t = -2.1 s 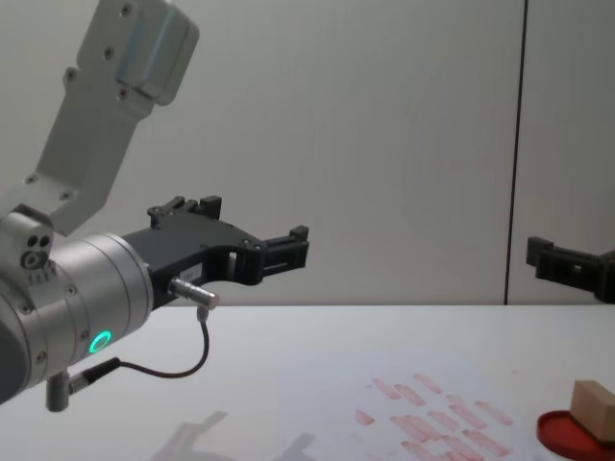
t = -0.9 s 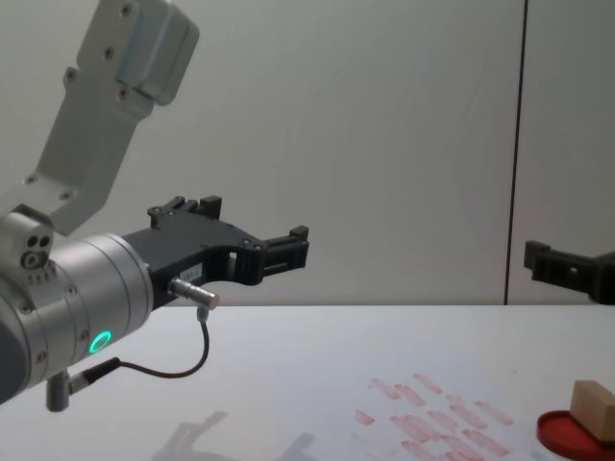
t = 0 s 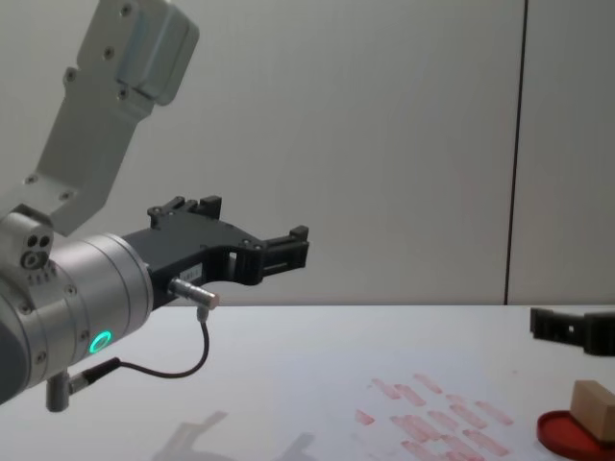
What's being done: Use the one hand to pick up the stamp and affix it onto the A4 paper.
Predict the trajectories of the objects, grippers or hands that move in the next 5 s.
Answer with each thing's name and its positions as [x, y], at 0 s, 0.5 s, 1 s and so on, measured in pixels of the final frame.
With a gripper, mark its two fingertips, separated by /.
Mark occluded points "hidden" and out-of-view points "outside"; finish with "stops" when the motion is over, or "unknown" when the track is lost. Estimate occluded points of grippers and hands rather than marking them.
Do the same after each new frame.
wooden stamp: [597, 411] [597, 411] [597, 411] [599, 412] [604, 416] [609, 422] [607, 402] [593, 329] [554, 338] [515, 347] [498, 379]
red round ink pad: [585, 438] [585, 438] [585, 438] [587, 438] [593, 439] [598, 442] [597, 440] [594, 436] stops
right gripper: [535, 321]/[613, 308] [542, 360]/[613, 347] [552, 387]/[613, 375] [573, 398]/[613, 391] [590, 405]/[613, 401] [596, 413]/[613, 409] [594, 392]/[613, 389] [581, 320]/[607, 316] [542, 329]/[568, 325] [504, 337]/[530, 334] [486, 369]/[513, 365]

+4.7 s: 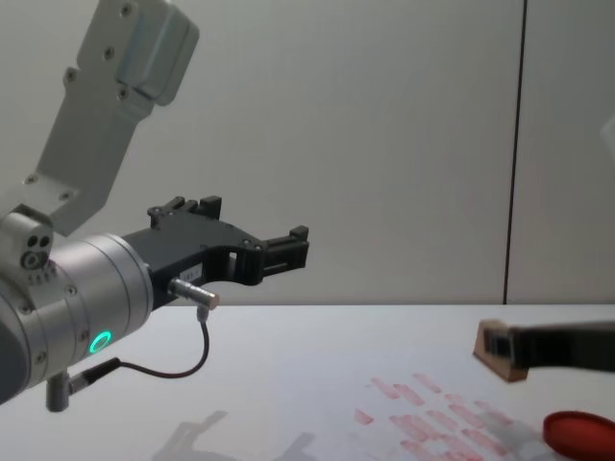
wooden stamp: [500, 351] [497, 398] [501, 420] [499, 430] [498, 421] [497, 390] [497, 282] [548, 270] [584, 336] [587, 364] [589, 391]
right gripper: [488, 341]/[514, 337] [485, 388]/[512, 384] [487, 411]/[515, 407] [486, 425]/[514, 419] [483, 425]/[512, 418] [481, 399]/[510, 393] [482, 293]/[510, 287] [531, 282]/[560, 277] [569, 346]/[598, 340] [559, 357]/[604, 350] [549, 368]/[610, 359]

